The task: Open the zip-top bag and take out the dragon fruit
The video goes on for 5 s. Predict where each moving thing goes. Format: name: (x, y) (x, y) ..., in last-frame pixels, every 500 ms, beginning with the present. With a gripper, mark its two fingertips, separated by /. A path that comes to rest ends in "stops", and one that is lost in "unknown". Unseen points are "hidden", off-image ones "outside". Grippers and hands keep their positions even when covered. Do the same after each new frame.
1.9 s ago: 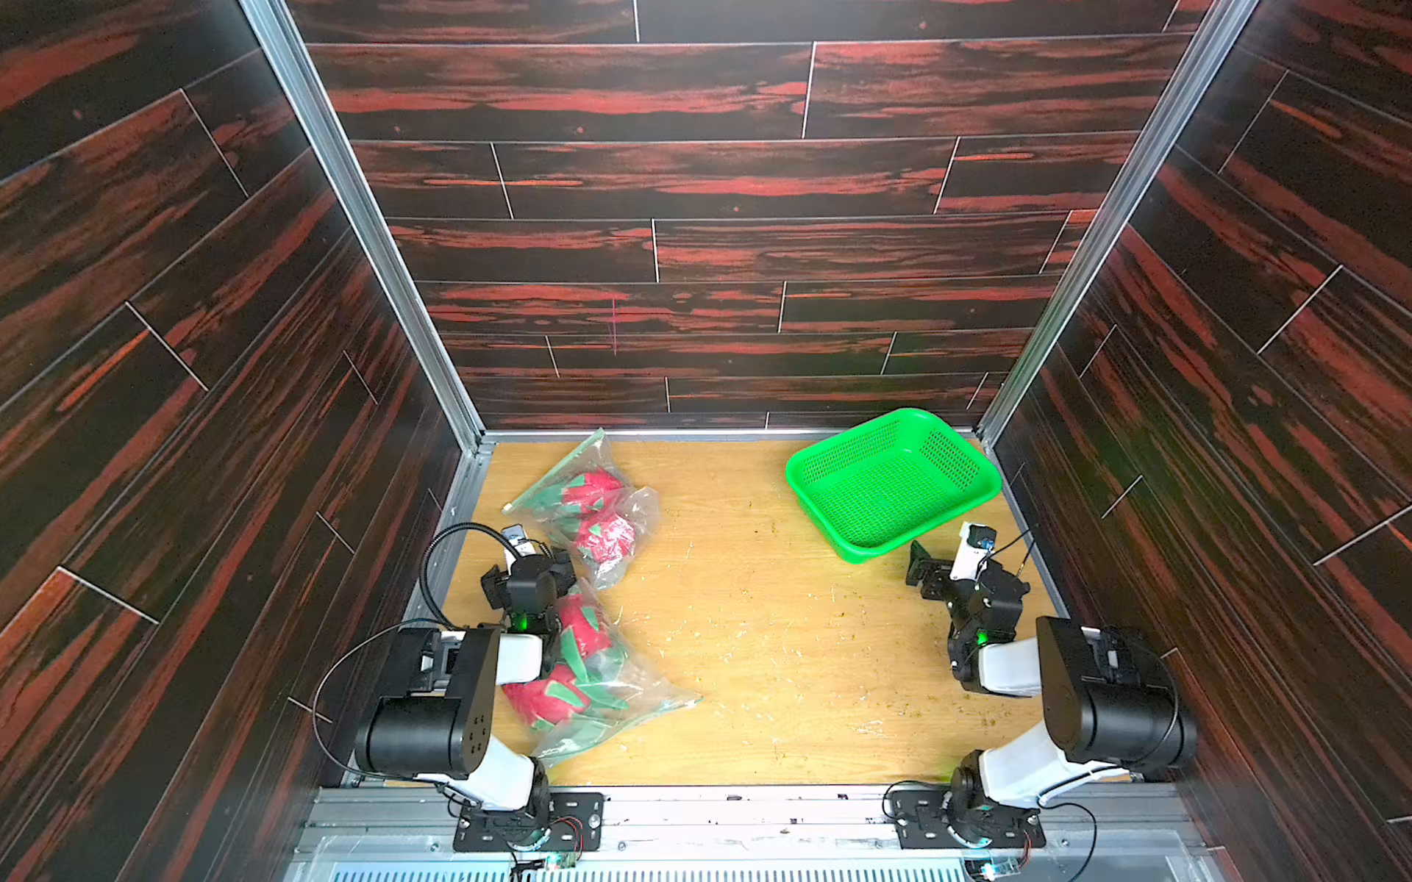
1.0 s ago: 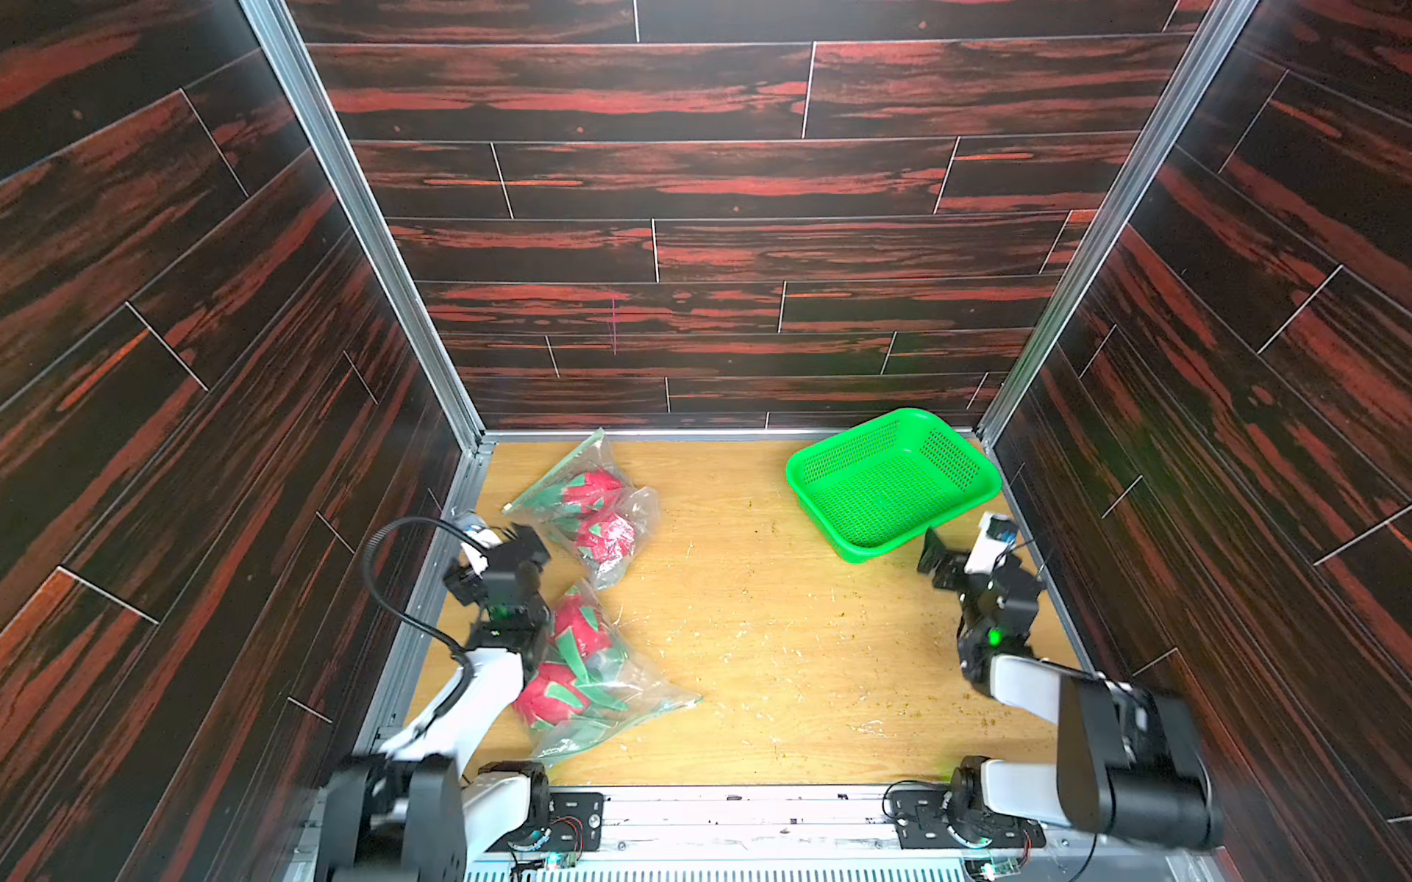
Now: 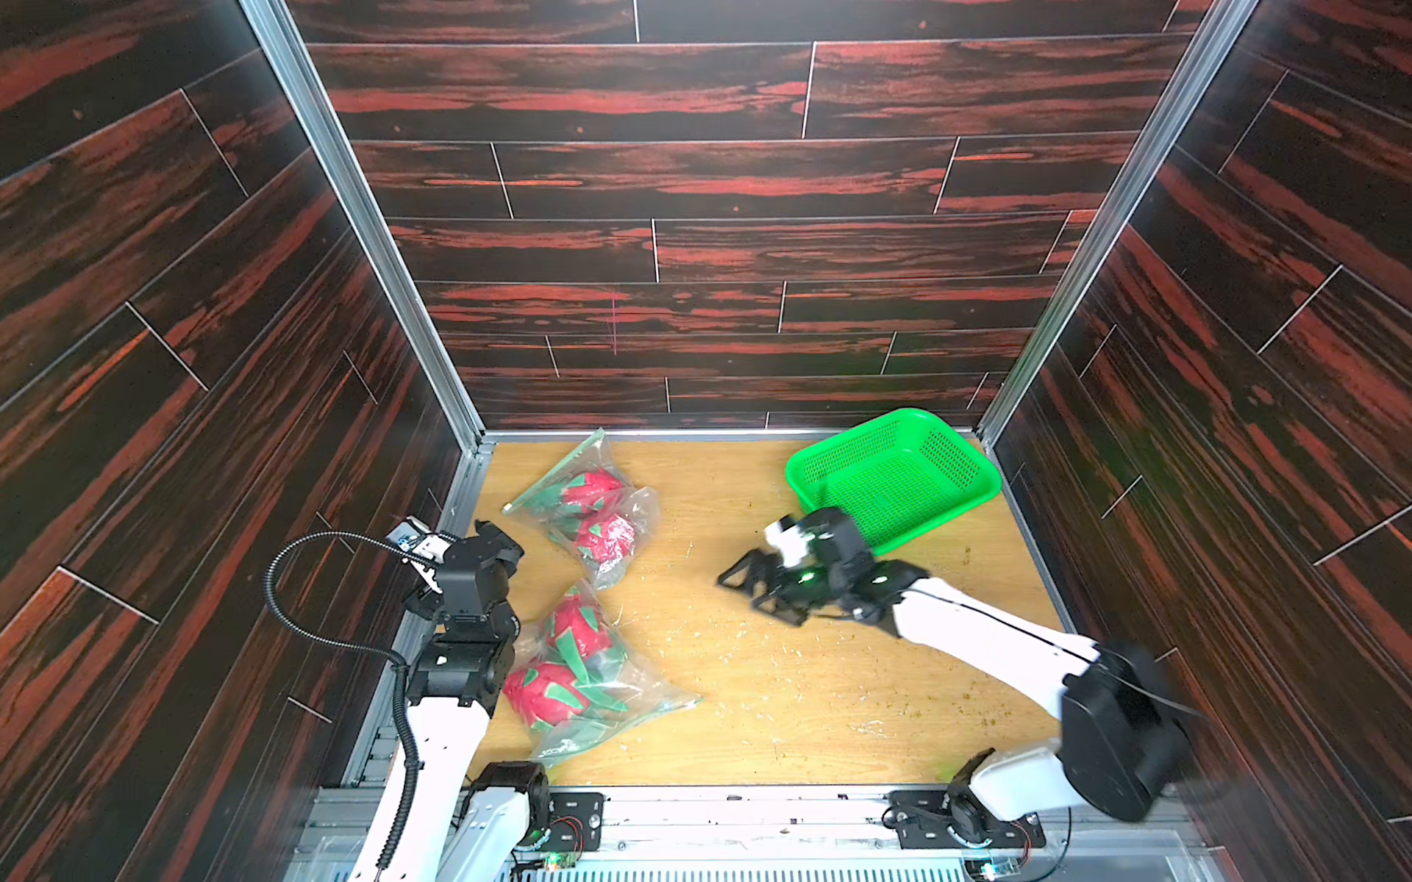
clear zip-top bag with green print: (589, 679) (589, 679) (589, 679) (589, 679) (593, 676) (612, 662) (718, 605) (751, 586) (749, 588) (740, 584) (730, 581)
pink dragon fruit: (547, 695) (547, 695) (547, 695) (547, 695) (553, 693) (585, 685) (724, 625) (758, 604) (757, 602) (757, 598) (748, 591)
pink dragon fruit: (580, 633) (580, 633) (580, 633) (580, 633) (581, 631) (586, 621) (679, 591) (702, 588) (703, 608) stops
robot's left gripper: (426, 573)/(478, 527) (436, 574)/(488, 530) (443, 572)/(495, 530) (445, 574)/(497, 532) (443, 576)/(496, 534) (458, 563)/(511, 527) (570, 489)/(622, 491) (689, 507)/(715, 543) (739, 543)/(741, 557) (741, 532)/(741, 532) (737, 525)/(737, 525)
robot's right gripper: (715, 587)/(747, 609) (678, 657)/(712, 678) (672, 693)/(704, 716) (680, 699)/(713, 722) (668, 692)/(676, 698) (681, 624)/(681, 624) (710, 531)/(710, 531) (734, 533)/(734, 533) (730, 534)/(734, 527) (760, 539)/(770, 512) (763, 533)/(775, 504)

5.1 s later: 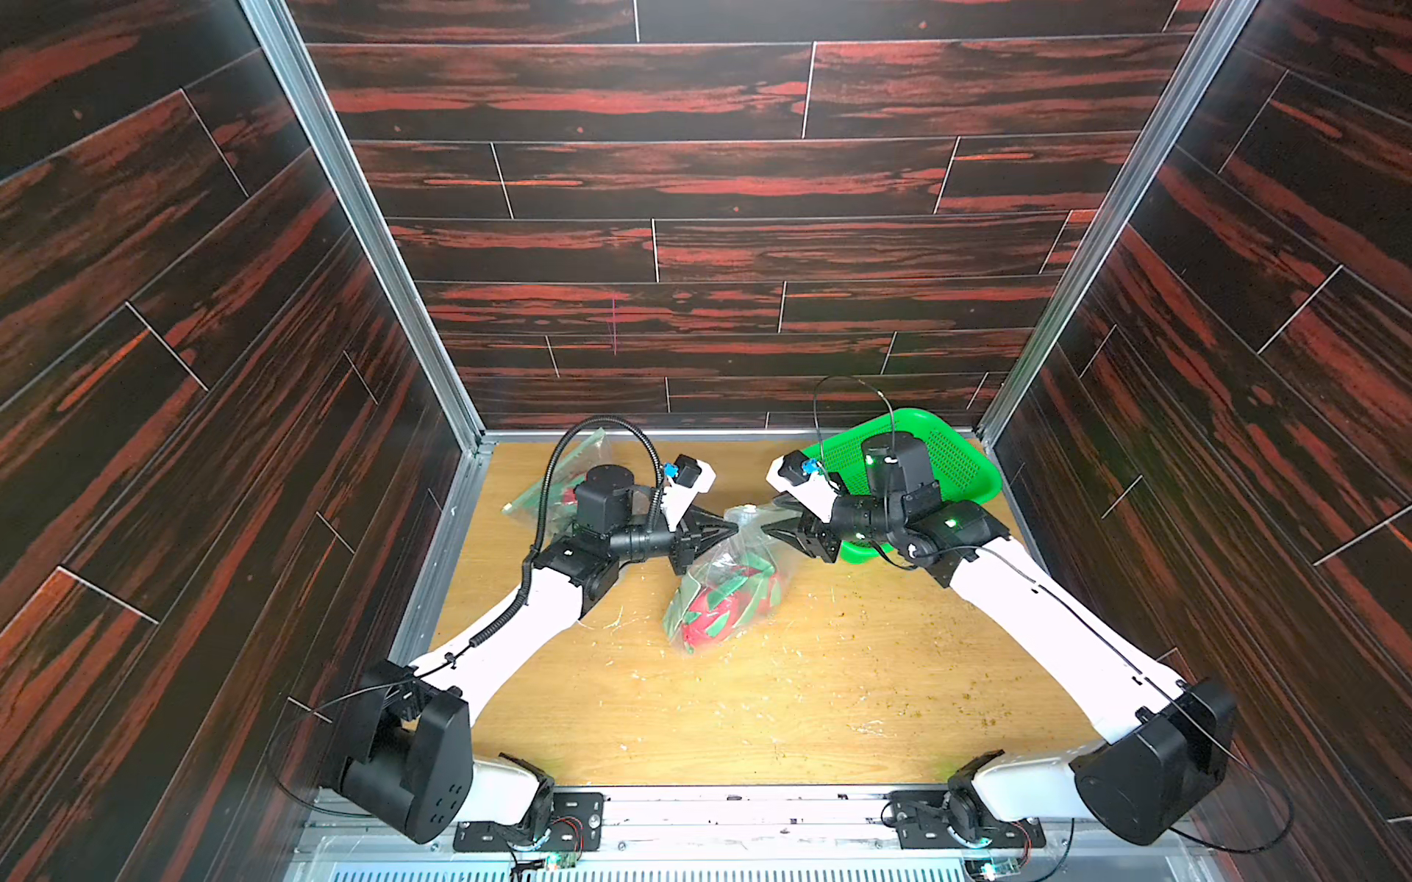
clear zip-top bag with green print: (728, 582) (724, 587) (726, 591) (726, 591) (736, 588) (752, 584) (752, 584) (752, 584) (751, 584) (715, 591) (684, 583)
pink dragon fruit: (744, 589) (739, 593) (741, 600) (745, 602) (757, 602) (766, 607) (766, 608) (766, 607) (764, 606) (732, 606) (701, 613)
pink dragon fruit: (704, 617) (699, 622) (695, 628) (697, 627) (704, 621) (708, 615) (708, 615) (708, 615) (708, 615) (679, 628) (642, 626)
robot's left gripper: (737, 526)/(737, 526) (733, 532)/(733, 532) (725, 514)/(736, 534) (728, 510)/(739, 528) (730, 525)/(738, 539) (737, 534)/(737, 534) (737, 535)/(737, 535) (738, 534)/(738, 534) (735, 530)/(735, 530) (706, 527)/(706, 527) (657, 521)/(657, 521)
robot's right gripper: (763, 529)/(772, 505) (758, 520)/(762, 504) (753, 523)/(753, 523) (757, 529)/(757, 529) (759, 527)/(759, 527) (751, 519)/(752, 503) (743, 523)/(743, 503) (740, 535)/(740, 516) (740, 527)/(740, 525) (754, 537)/(754, 534) (763, 540)/(764, 538)

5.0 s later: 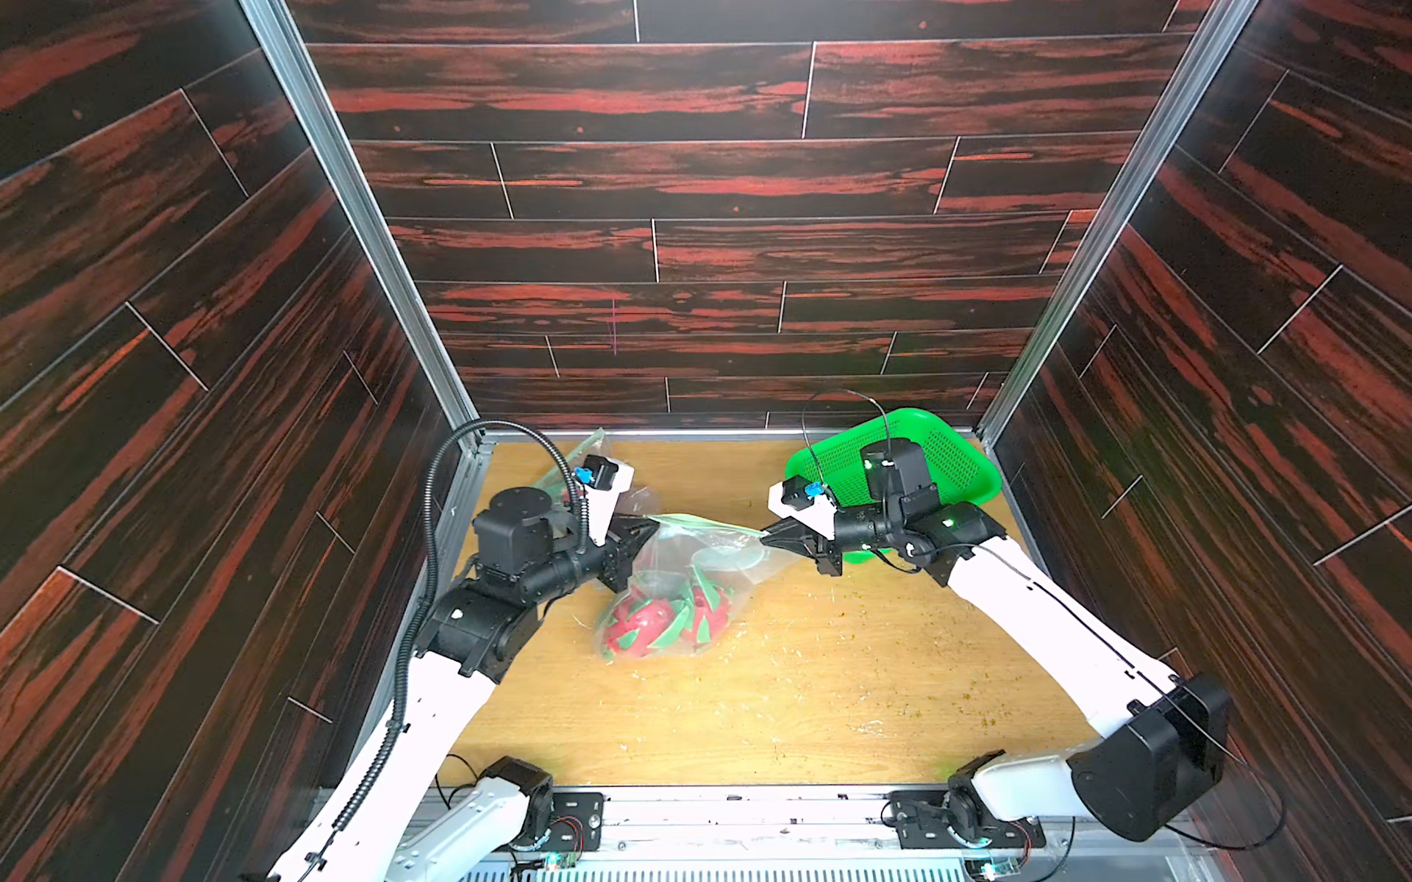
clear zip-top bag with green print: (682, 582) (674, 575) (675, 572) (711, 543) (733, 550) (737, 562) stops
pink dragon fruit: (699, 613) (690, 604) (687, 602) (730, 576) (753, 566) stops
pink dragon fruit: (640, 626) (629, 613) (625, 611) (676, 594) (709, 599) (721, 606) (721, 606) (722, 606) (724, 606) (728, 602) (734, 599)
robot's left gripper: (654, 520)/(654, 520) (635, 516)/(635, 516) (633, 516)/(633, 516) (653, 515)/(653, 515) (659, 532)/(676, 539) (680, 467)/(707, 473) (723, 509)/(752, 516) (741, 516)/(741, 516) (744, 491)/(744, 491) stops
robot's right gripper: (764, 540)/(764, 538) (777, 537)/(777, 535) (787, 537)/(787, 535) (801, 476)/(802, 474) (791, 477)/(791, 476) (788, 479)/(788, 477) (788, 479)/(789, 477) (789, 480)/(790, 478) (802, 445)/(814, 432) (746, 500)/(756, 496) (742, 520)/(757, 518)

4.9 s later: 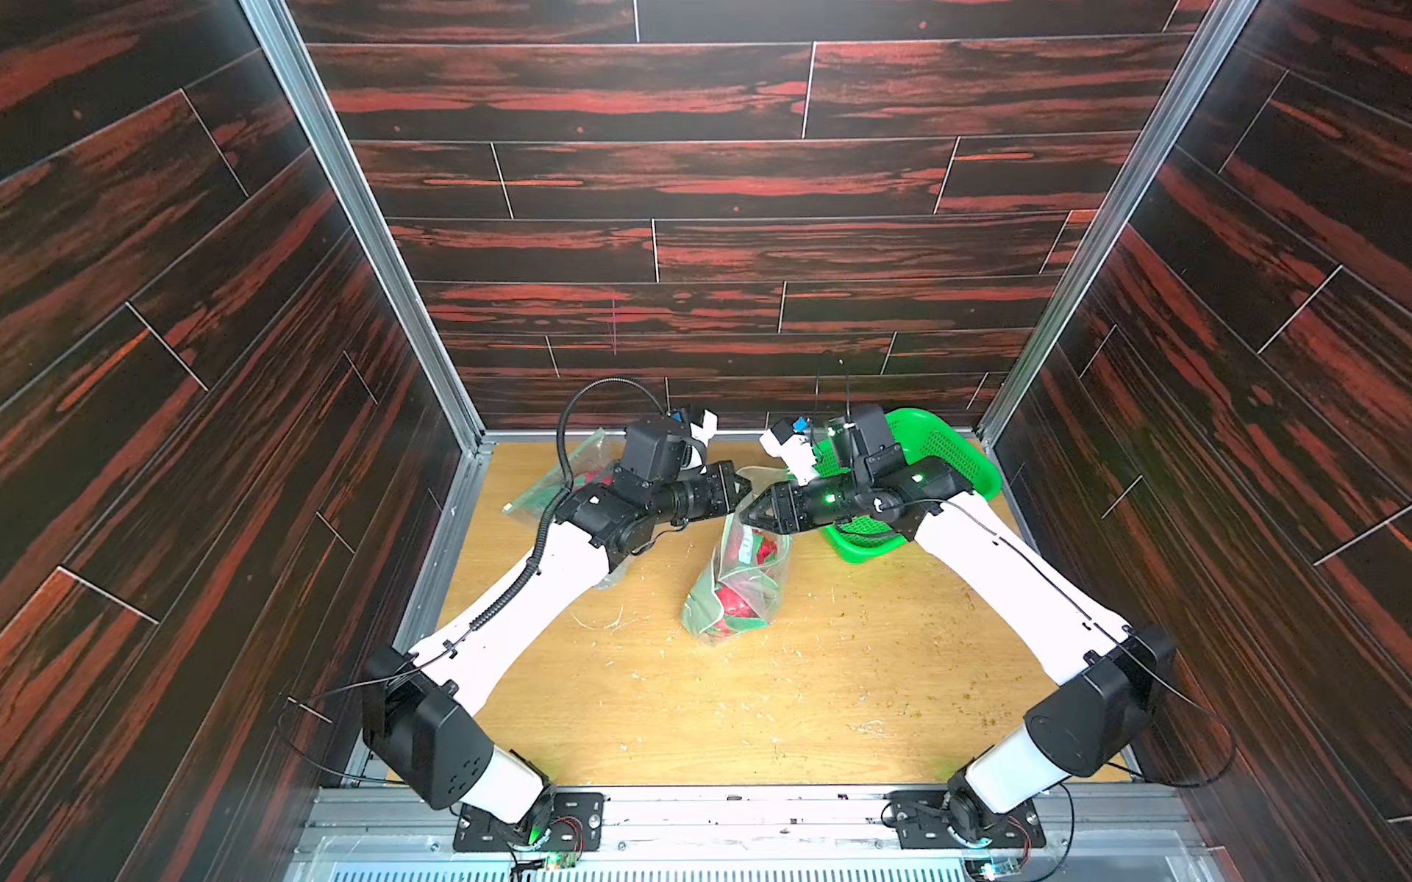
pink dragon fruit: (752, 558) (757, 560) (763, 567) (769, 572) (773, 576) (777, 575) (777, 567) (780, 546) (785, 520) (788, 485) (797, 437)
robot's left gripper: (749, 485)/(749, 485) (750, 489)/(750, 489) (755, 493)/(755, 493) (768, 499)/(768, 499) (782, 502)/(782, 502) (788, 502)/(788, 502) (788, 498)/(788, 498) (775, 488)/(778, 487) (764, 485)/(764, 484) (752, 485)/(753, 485) (747, 492)/(747, 492)
robot's right gripper: (741, 519)/(754, 516) (760, 534)/(778, 531) (773, 558)/(796, 554) (780, 567)/(805, 564) (792, 580)/(810, 579) (799, 575)/(807, 575) (803, 567)/(803, 567) (795, 525)/(795, 525) (801, 500)/(801, 500) (809, 457)/(809, 457) (828, 415)/(828, 415)

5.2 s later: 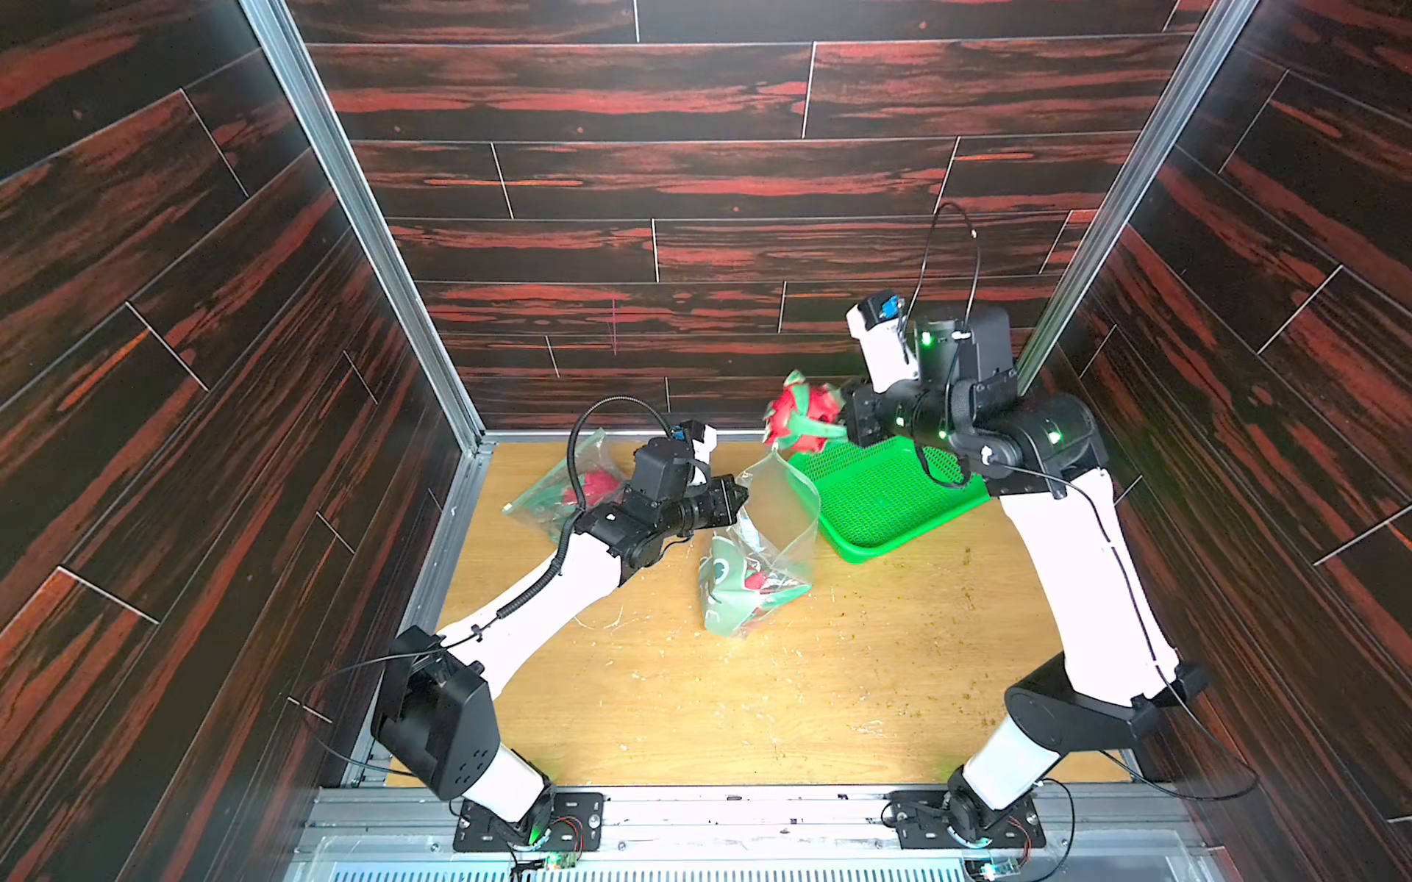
pink dragon fruit: (805, 415) (874, 392) (914, 428) (919, 439) (916, 448) (909, 456) (909, 478) stops
robot's right gripper: (844, 390)/(844, 390) (908, 363)/(908, 363) (944, 393)/(944, 393) (945, 406)/(945, 406) (934, 416)/(934, 416) (913, 420)/(919, 422) (900, 405)/(915, 409) (879, 384)/(894, 388) (795, 429)/(805, 430) (749, 501)/(758, 499) (763, 553)/(774, 550)

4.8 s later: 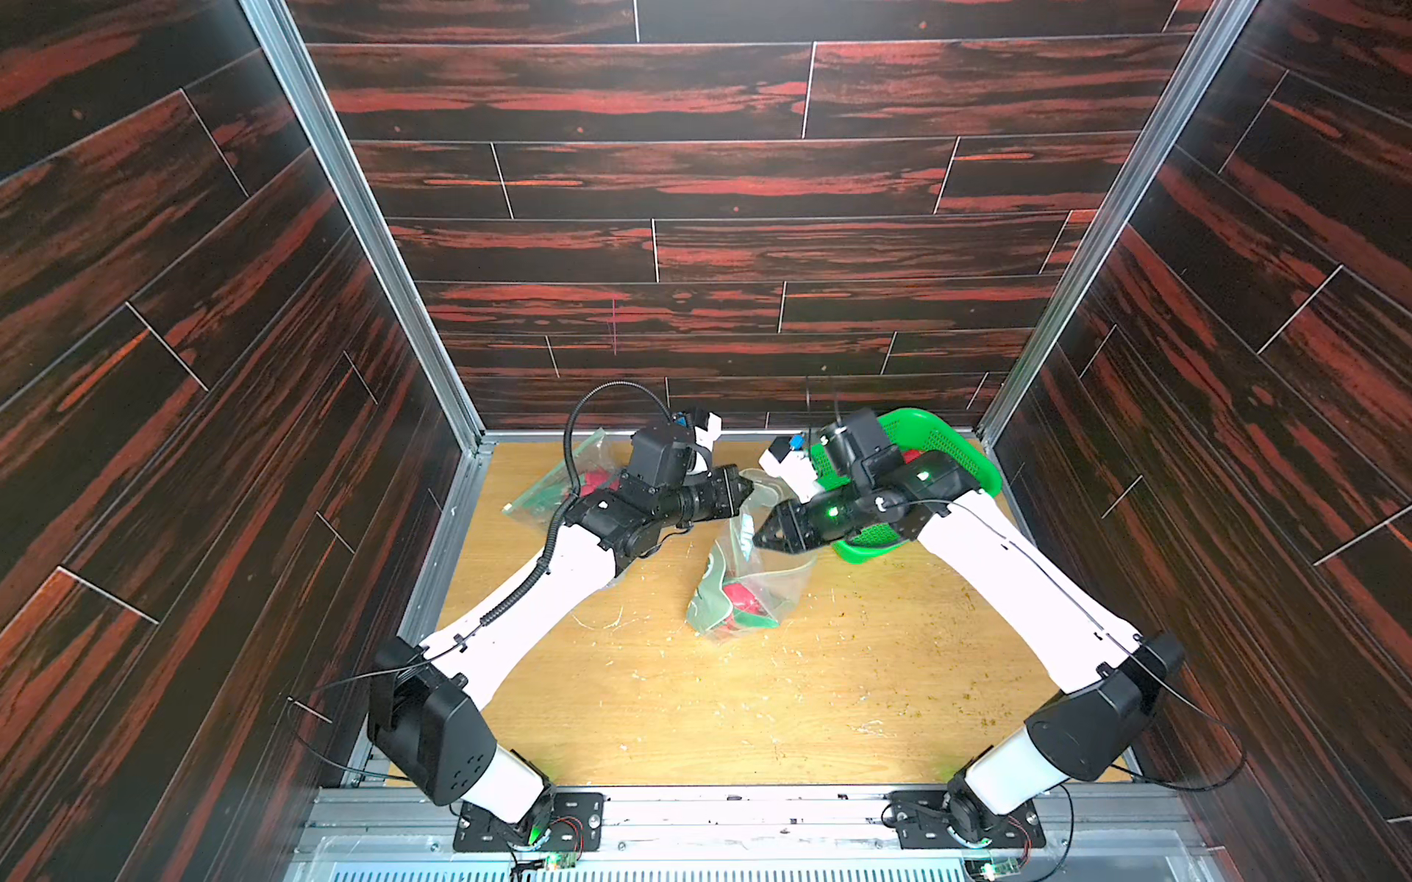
clear zip-top bag with green print: (750, 562) (754, 573) (757, 583) (768, 593) (779, 600) stops
robot's left gripper: (750, 486)/(750, 486) (763, 497)/(763, 497) (772, 505)/(774, 505) (773, 513)/(783, 511) (755, 527)/(771, 526) (741, 557)/(755, 555) (743, 570)/(756, 568) stops
robot's right gripper: (755, 543)/(766, 540) (783, 574)/(796, 571) (787, 601)/(799, 598) (797, 621)/(809, 620) (825, 631)/(834, 634) (824, 638)/(832, 643) (820, 629)/(828, 635) (821, 615)/(829, 621) (820, 653)/(829, 658) (824, 660)/(833, 664) (819, 626)/(828, 631)

